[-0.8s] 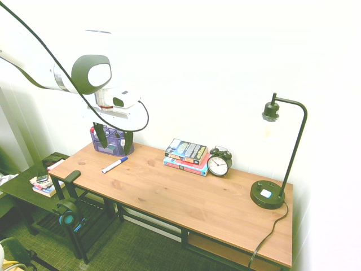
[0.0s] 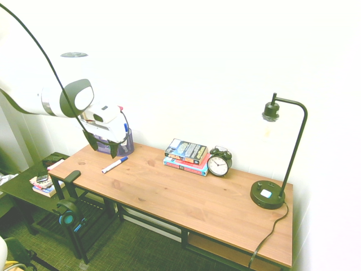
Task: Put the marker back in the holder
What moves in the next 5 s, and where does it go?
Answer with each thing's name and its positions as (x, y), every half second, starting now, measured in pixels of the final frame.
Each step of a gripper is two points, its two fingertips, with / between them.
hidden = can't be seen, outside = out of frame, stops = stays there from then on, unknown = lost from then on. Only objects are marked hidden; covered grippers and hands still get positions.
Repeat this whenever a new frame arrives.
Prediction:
white marker with blue cap: (115, 165) (115, 165) (115, 165) (115, 165) (116, 166) (115, 165) (100, 146) (82, 126) (83, 116) (84, 118) (87, 122)
gripper: (112, 157)/(95, 150) (121, 156)/(106, 150) (121, 161)/(108, 155) (120, 164)/(111, 159) (118, 165)/(112, 162) (116, 166)/(115, 165) (100, 149)/(99, 148) (77, 123)/(76, 122) (80, 111)/(80, 110) (78, 119)/(78, 118) (82, 120)/(83, 119)

